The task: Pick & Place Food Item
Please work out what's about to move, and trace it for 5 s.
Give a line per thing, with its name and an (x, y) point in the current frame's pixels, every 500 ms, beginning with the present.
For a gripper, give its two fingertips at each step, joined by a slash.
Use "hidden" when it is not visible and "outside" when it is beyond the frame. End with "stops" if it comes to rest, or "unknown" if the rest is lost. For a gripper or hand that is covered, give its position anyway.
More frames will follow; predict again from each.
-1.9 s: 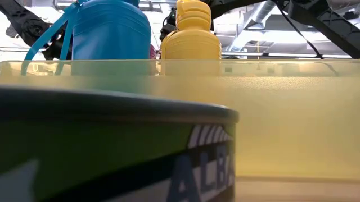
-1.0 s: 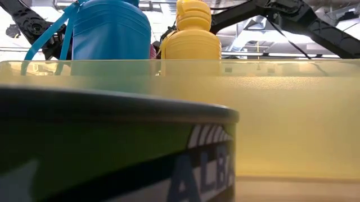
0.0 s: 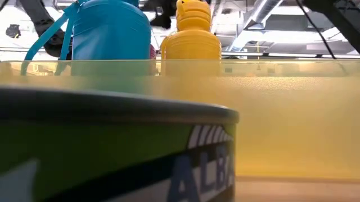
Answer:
robot's left gripper: (138, 93)/(135, 103) (137, 94)/(132, 104) (138, 91)/(132, 102) (146, 101)/(136, 109) (151, 99)/(140, 105) (153, 110)/(143, 114) (148, 106)/(145, 108) (120, 82)/(122, 86) (102, 106)/(103, 110) (115, 85)/(121, 90) (129, 79)/(134, 81)
robot's right gripper: (139, 13)/(143, 28) outside outside outside outside/(215, 12) outside/(215, 17) (233, 2)/(215, 19) (232, 3)/(215, 19) (230, 4)/(214, 21) (223, 19)/(212, 34) (222, 62)/(218, 74)

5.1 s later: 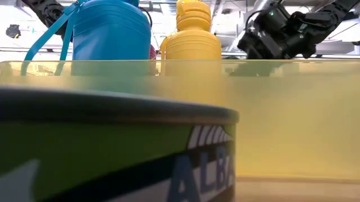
yellow water bottle: (191, 81) (191, 81) (191, 81) (191, 80) (186, 73) (172, 76) (172, 76) (168, 87) (165, 92) stops
blue water bottle: (111, 76) (111, 76) (111, 76) (109, 75) (100, 74) stops
robot's left gripper: (133, 77)/(139, 78) (137, 76)/(141, 77) (137, 76)/(141, 76) (138, 73)/(143, 73) (139, 74)/(143, 74) (137, 83)/(138, 81) (138, 84)/(138, 80) (135, 86)/(136, 85) (131, 72)/(134, 72) (123, 51)/(126, 50) (118, 39)/(121, 37)
robot's right gripper: (226, 75)/(223, 85) (247, 108)/(242, 105) (241, 134)/(237, 123) (230, 119)/(230, 119) (231, 93)/(231, 93) (221, 64)/(220, 64) (200, 81)/(195, 82) (183, 102)/(177, 102) (177, 109)/(174, 108) (157, 70)/(158, 70) (129, 65)/(132, 67)

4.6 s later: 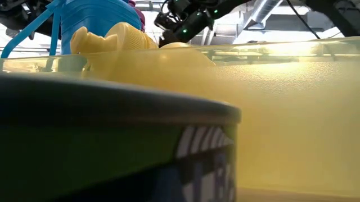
yellow water bottle: (164, 93) (164, 93) (164, 93) (164, 93) (164, 93) (164, 93) (164, 93) (164, 93) (164, 93) (175, 104) (192, 122)
robot's left gripper: (122, 48)/(125, 46) (118, 39)/(121, 37) (118, 39)/(121, 38) (118, 40)/(121, 39) (117, 41)/(120, 40) (118, 39)/(121, 38) (117, 41)/(120, 40) (119, 43)/(121, 42) (120, 46)/(123, 45) stops
robot's right gripper: (150, 61)/(151, 61) (128, 69)/(131, 72) (123, 73)/(126, 76) (120, 69)/(126, 74) (134, 55)/(136, 61) outside outside (250, 5)/(228, 29) (271, 36)/(228, 61) (250, 86)/(205, 83) (241, 83)/(198, 82)

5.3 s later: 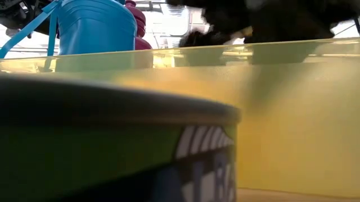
yellow water bottle: (194, 122) (200, 121) (204, 103) (212, 62) hidden hidden hidden (217, 17) (227, 37) (235, 55) (239, 68)
blue water bottle: (95, 74) (92, 75) (102, 75) (106, 75) stops
magenta water bottle: (129, 81) (131, 82) (141, 82) (145, 81) stops
robot's left gripper: (119, 46)/(123, 45) (119, 46)/(123, 45) (119, 46)/(123, 45) (119, 46)/(123, 45) (119, 46)/(123, 45) (118, 48)/(123, 46) (118, 48)/(123, 46) (120, 47)/(124, 45) (120, 46)/(124, 43) (124, 41)/(126, 37) (142, 22)/(134, 9)
robot's right gripper: (248, 111)/(202, 105) (241, 122)/(213, 115) (251, 110)/(237, 108) (245, 73)/(232, 73) outside outside outside outside (219, 21)/(217, 33) (236, 58)/(232, 66) (234, 64)/(231, 72)

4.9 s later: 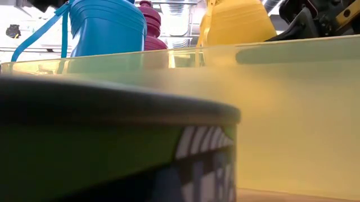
yellow water bottle: (240, 67) (236, 71) (234, 74) (232, 76) (228, 78) (227, 78) (222, 79) (215, 80) (211, 80) (212, 81) (215, 81)
blue water bottle: (106, 75) (109, 75) (111, 75) (114, 76) (117, 76) (118, 76) (118, 76) (118, 76) (118, 76) (120, 75) (122, 75)
robot's left gripper: (137, 21)/(131, 9) (168, 5)/outside (195, 6)/outside (205, 19)/outside (213, 13)/outside (219, 25)/(208, 3) (220, 20)/(212, 5) (209, 31)/(199, 17) (207, 33)/(197, 19) (204, 33)/(193, 19) (220, 32)/(210, 17)
robot's right gripper: (235, 61)/(232, 69) (231, 66)/(229, 73) (227, 69)/(225, 76) (225, 74)/(223, 80) (221, 76)/(220, 82) (221, 74)/(220, 80) (221, 73)/(220, 80) (222, 58)/(219, 78) (242, 10)/(230, 43) outside outside

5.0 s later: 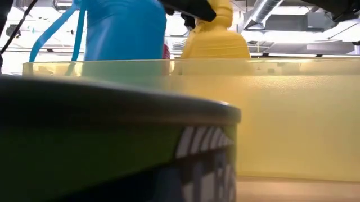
yellow water bottle: (215, 81) (211, 81) (208, 81) stops
blue water bottle: (122, 75) (117, 76) (112, 76) (120, 76) stops
robot's left gripper: (220, 32)/(210, 17) (220, 35)/(208, 19) (218, 26)/(203, 9) (209, 11)/outside outside outside (101, 13)/(95, 3) (104, 17)/(98, 7) (105, 19)/(98, 8) (108, 30)/(101, 19) (108, 27)/(100, 18)
robot's right gripper: outside outside outside outside outside outside (319, 5)/(290, 30) (295, 11)/(286, 34) outside/(324, 2) outside (296, 31)/(279, 43)

